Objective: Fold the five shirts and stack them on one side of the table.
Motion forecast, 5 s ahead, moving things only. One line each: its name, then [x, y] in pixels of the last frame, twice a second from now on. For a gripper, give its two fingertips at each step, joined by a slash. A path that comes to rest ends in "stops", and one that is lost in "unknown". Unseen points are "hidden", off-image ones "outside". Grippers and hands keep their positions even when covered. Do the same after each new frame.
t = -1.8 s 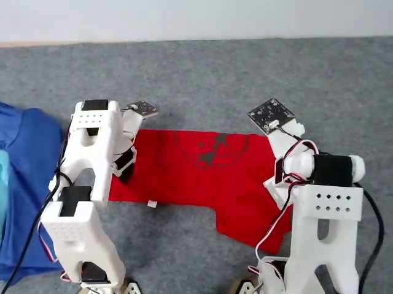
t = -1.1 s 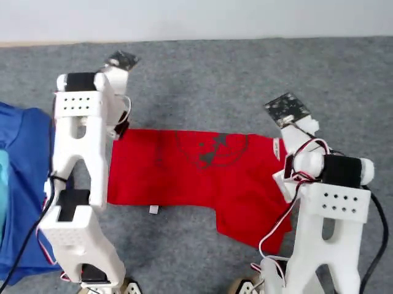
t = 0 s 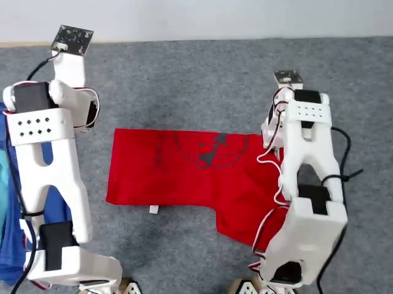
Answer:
left gripper: [92, 130]/[84, 129] [92, 130]/[84, 129] [92, 130]/[84, 129] [92, 130]/[84, 129] [102, 130]/[94, 129] [139, 153]/[131, 149] [189, 191]/[183, 183] [238, 229]/[234, 217] [250, 233]/[244, 215] [252, 238]/[245, 218] [253, 232]/[249, 223]
right gripper: [270, 152]/[285, 151] [270, 153]/[281, 153] [286, 145]/[291, 145] [291, 142]/[295, 143] [297, 137]/[305, 138] outside outside outside outside outside outside

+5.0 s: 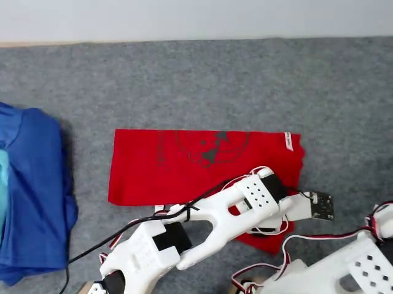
left gripper: [253, 232]/[249, 223] [253, 228]/[250, 223] [251, 216]/[247, 211] [243, 206]/[240, 201] [253, 231]/[249, 219] [255, 231]/[250, 219] [252, 226]/[246, 213] [252, 220]/[246, 209] [255, 224]/[248, 208] [261, 227]/[253, 211] [260, 232]/[252, 216]

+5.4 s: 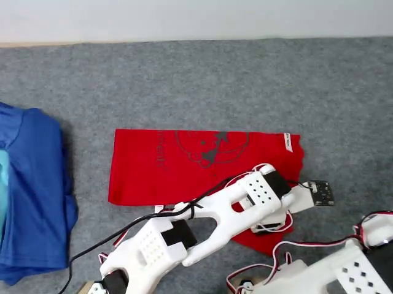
left gripper: [258, 235]/[251, 218] [260, 230]/[256, 223] [267, 221]/[263, 216] [267, 212]/[264, 207] [259, 199]/[256, 194] [265, 205]/[262, 199] [265, 209]/[261, 201] [265, 213]/[260, 202] [265, 214]/[260, 204] [264, 208]/[260, 202] [257, 196]/[253, 190]

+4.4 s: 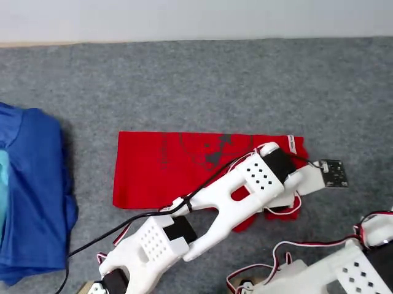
left gripper: [265, 211]/[262, 205] [258, 198]/[255, 192] [258, 195]/[254, 189] [276, 219]/[272, 213] [264, 207]/[260, 201] [246, 184]/[242, 179] [237, 171]/[231, 165] [228, 165]/[220, 160] [193, 177]/[186, 172] [147, 199]/[139, 191] [130, 212]/[122, 201]

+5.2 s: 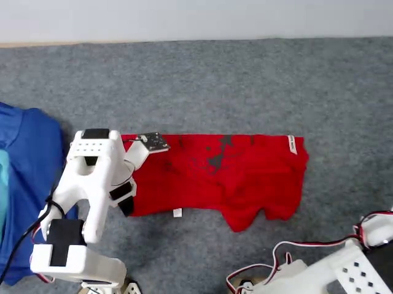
left gripper: [127, 216]/[119, 205] [132, 219]/[123, 208] [134, 214]/[128, 208] [129, 203]/[124, 197] [124, 192]/[119, 186] [120, 186]/[115, 181] [120, 189]/[113, 182] [119, 192]/[111, 183] [117, 189]/[110, 182] [114, 185]/[109, 180] [114, 185]/[109, 180]
right gripper: outside outside outside outside outside outside outside outside outside [309, 179]/[316, 178] [294, 178]/[301, 176]

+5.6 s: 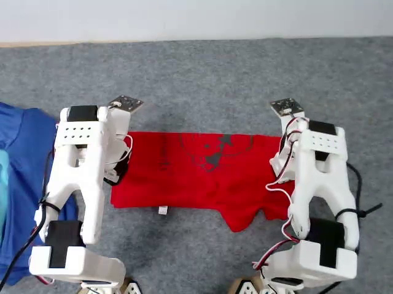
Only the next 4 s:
left gripper: [114, 185]/[109, 180] [114, 185]/[109, 180] [114, 185]/[109, 180] [114, 185]/[109, 180] [128, 200]/[119, 194] [133, 217]/[121, 209] [133, 215]/[121, 206] [131, 214]/[122, 207] [124, 205]/[119, 201]
right gripper: [286, 179]/[294, 177] [301, 186]/[308, 183] [303, 189]/[309, 186] [302, 189]/[308, 186] [308, 181]/[315, 177] [320, 171]/[328, 167] [326, 174]/[334, 171] stops

